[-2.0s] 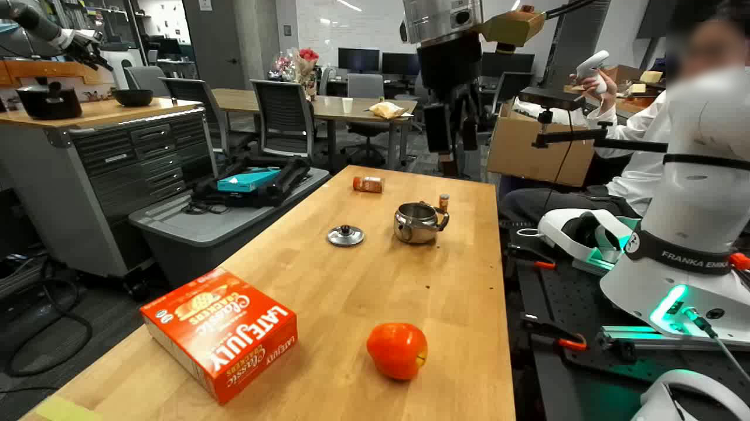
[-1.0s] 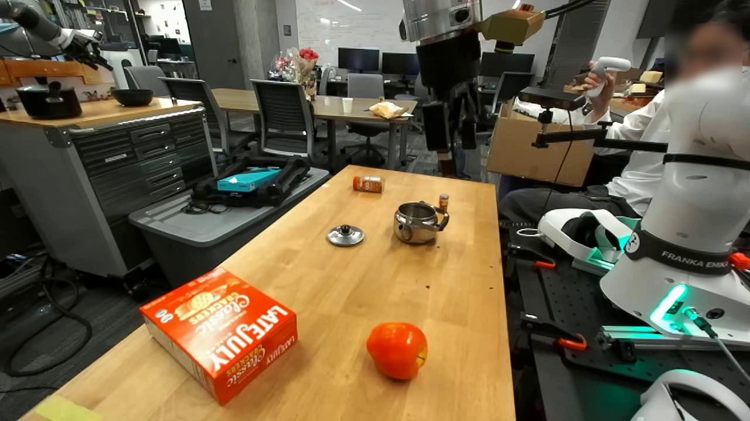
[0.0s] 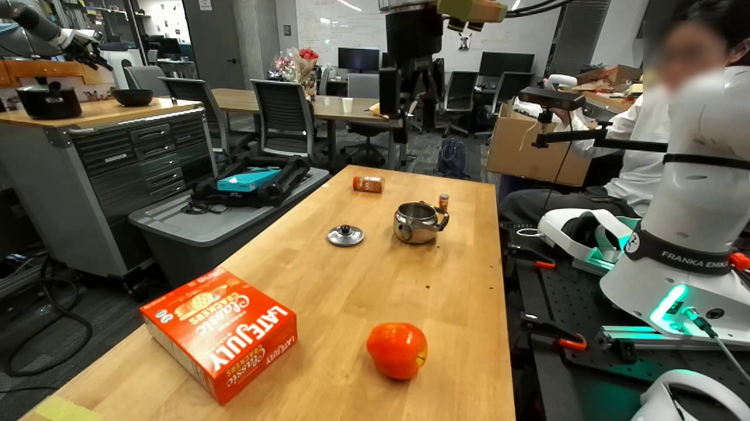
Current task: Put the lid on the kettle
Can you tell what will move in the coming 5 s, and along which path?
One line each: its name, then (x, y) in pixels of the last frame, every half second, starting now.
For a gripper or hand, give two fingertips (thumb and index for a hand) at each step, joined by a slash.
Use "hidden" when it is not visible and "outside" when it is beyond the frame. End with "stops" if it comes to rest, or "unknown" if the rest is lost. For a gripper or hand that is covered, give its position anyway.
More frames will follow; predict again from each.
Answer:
hand (holding controller) on the left: (560, 95)/(547, 94) (536, 108)/(523, 108) (530, 118)/(518, 119) (535, 133)/(522, 135) (539, 144)/(526, 147) (539, 157)/(526, 160) (535, 166)/(522, 169) (531, 170)/(517, 173) (526, 173)/(512, 177) stops
hand (resting) on the right: outside (644, 103)/(630, 105) (585, 179)/(573, 186) (585, 182)/(572, 190) (587, 185)/(574, 193) (591, 188)/(578, 196) (594, 190)/(580, 197) (596, 191)/(582, 199) stops
gripper: (427, 127)/(402, 141) (389, 135)/(357, 144) (361, 151)/(327, 158) (358, 163)/(323, 168) (363, 170)/(330, 174) (370, 181)/(339, 186) (376, 196)/(346, 203) (372, 207)/(343, 216) (365, 214)/(336, 224) (360, 217)/(331, 226) (355, 227)/(337, 233)

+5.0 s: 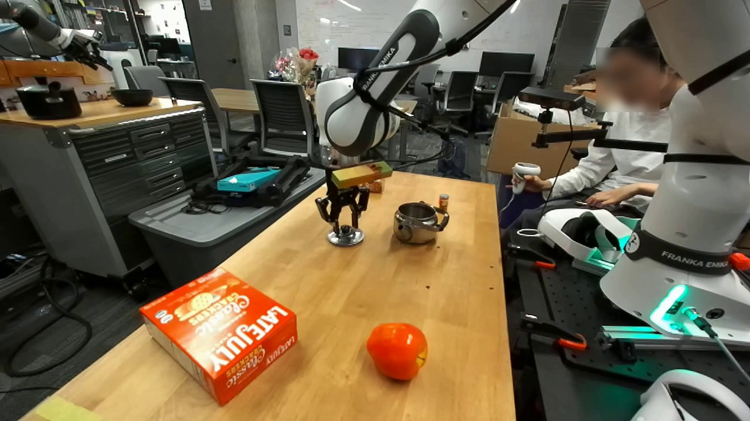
round metal lid with black knob: (346, 235) (344, 235) (339, 229) (340, 217) (353, 207) (373, 197) (391, 189) (404, 194) (413, 204) stops
hand (holding controller) on the left: (525, 177)/(512, 180) (529, 164)/(516, 167) (538, 145)/(525, 149) (555, 135)/(542, 137) (570, 134)/(558, 135) (576, 135)/(563, 138) (572, 145)/(558, 149) (571, 157)/(557, 161) (573, 159)/(560, 162) (575, 162)/(561, 166) (579, 167)/(565, 171)
gripper: (355, 227)/(337, 233) (349, 229)/(340, 232) (343, 223)/(334, 226) (344, 210)/(335, 213) (358, 200)/(349, 203) (378, 191)/(369, 193) (396, 181)/(387, 183) (410, 189)/(401, 191) (420, 200)/(412, 203) stops

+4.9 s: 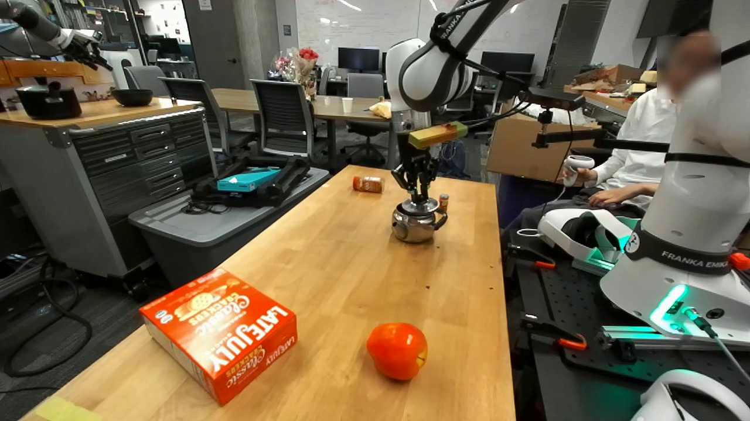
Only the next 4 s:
hand (holding controller) on the left: (579, 170)/(565, 173) (583, 151)/(569, 156) (586, 151)/(572, 156) (584, 144)/(570, 149) (587, 131)/(573, 136) (590, 120)/(576, 126) (591, 114)/(577, 120) (592, 107)/(579, 113) (585, 112)/(572, 114)
gripper: (424, 199)/(416, 202) (417, 201)/(409, 204) (417, 209)/(410, 212) (423, 209)/(415, 213) (425, 194)/(403, 204) (425, 178)/(401, 188) (430, 161)/(411, 174) (431, 152)/(417, 167) (430, 151)/(417, 166)

